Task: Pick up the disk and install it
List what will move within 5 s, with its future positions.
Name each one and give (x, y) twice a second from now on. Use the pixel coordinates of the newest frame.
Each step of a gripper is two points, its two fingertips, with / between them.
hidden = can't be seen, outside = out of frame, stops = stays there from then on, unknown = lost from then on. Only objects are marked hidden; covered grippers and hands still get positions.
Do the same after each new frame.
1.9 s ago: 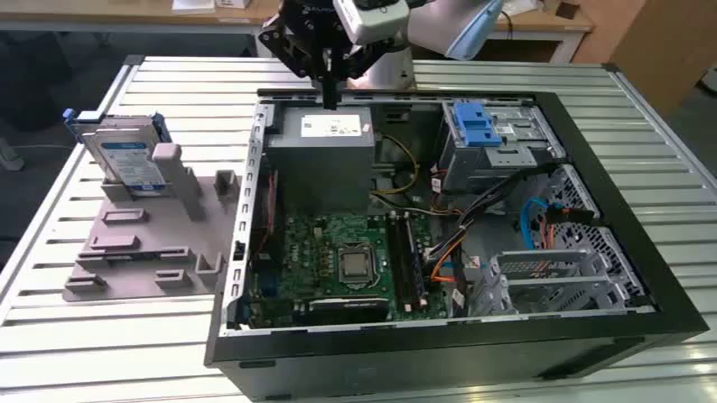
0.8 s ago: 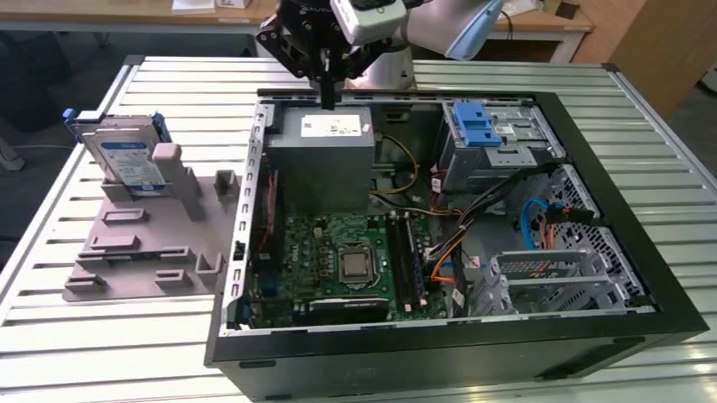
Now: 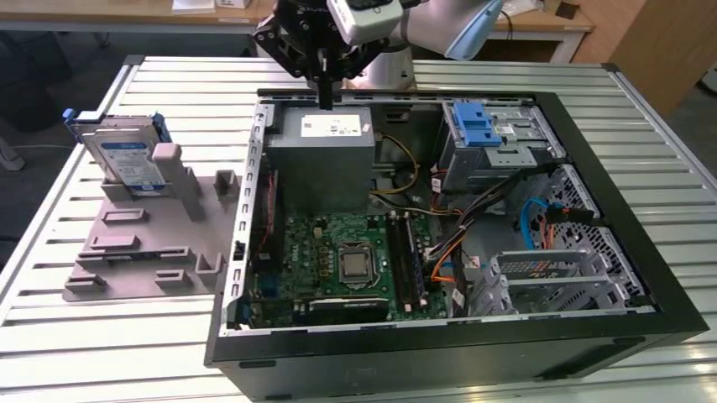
gripper: (332, 108)/(331, 108) (331, 108)/(331, 108) (329, 108)/(329, 108) (326, 109)/(326, 109) (322, 109)/(322, 109) (319, 109)/(318, 109) (315, 109)/(315, 109) (312, 110)/(311, 110) (309, 110)/(308, 110) (305, 110)/(305, 110) (303, 111)/(302, 111)

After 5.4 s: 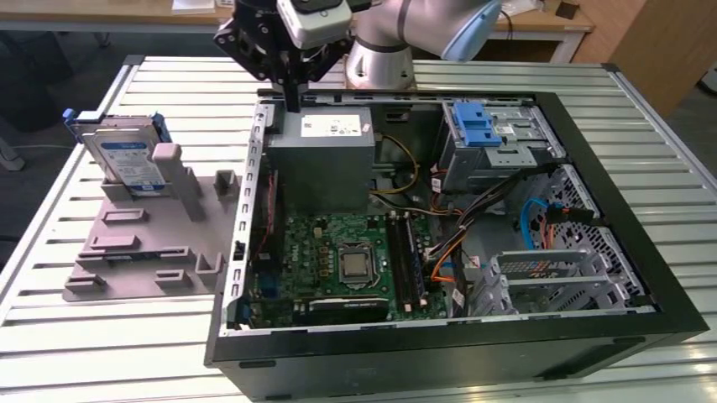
gripper: (301, 111)/(300, 111) (298, 111)/(298, 111) (296, 111)/(295, 111) (293, 111)/(293, 111) (291, 112)/(290, 112) (289, 112)/(289, 112) (287, 112)/(286, 112) (285, 113)/(284, 113) (281, 113)/(281, 113) (278, 113)/(277, 113) (275, 114)/(274, 114)

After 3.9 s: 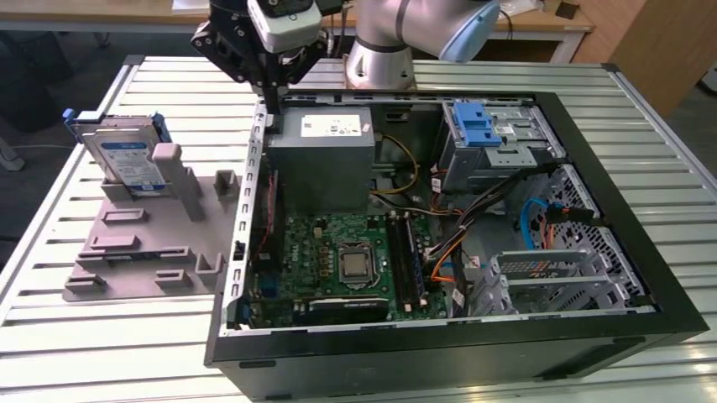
gripper: (282, 113)/(281, 113) (278, 113)/(278, 113) (275, 114)/(275, 114) (273, 114)/(272, 114) (269, 114)/(268, 114) (263, 114)/(262, 114) (254, 112)/(253, 112) (245, 111)/(244, 111) (237, 111)/(237, 111) (231, 111)/(231, 111) (225, 111)/(225, 111)

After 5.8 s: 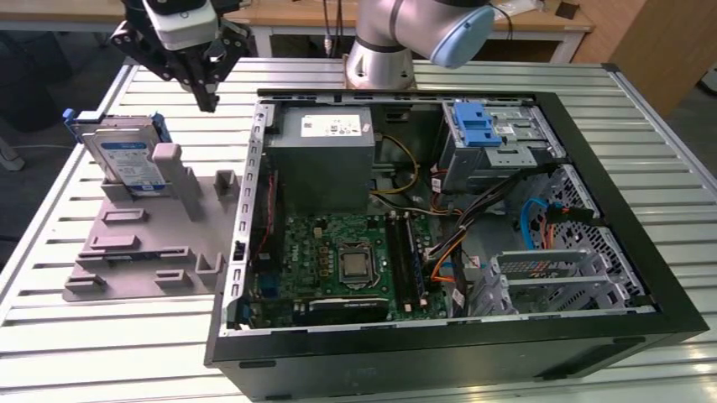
gripper: (217, 111)/(216, 111) (209, 111)/(209, 111) (199, 110)/(199, 110) (188, 109)/(187, 109) (177, 108)/(176, 108) (168, 108)/(167, 108) (161, 108)/(161, 108) (155, 108)/(154, 108) (148, 108)/(148, 108) (139, 108)/(139, 108) (129, 108)/(128, 108)

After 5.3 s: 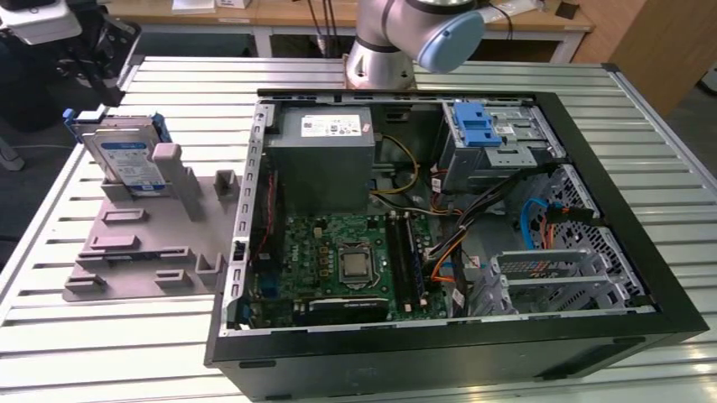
gripper: (121, 106)/(120, 106) (107, 104)/(106, 104) (94, 102)/(94, 102) (88, 102)/(88, 102) stops

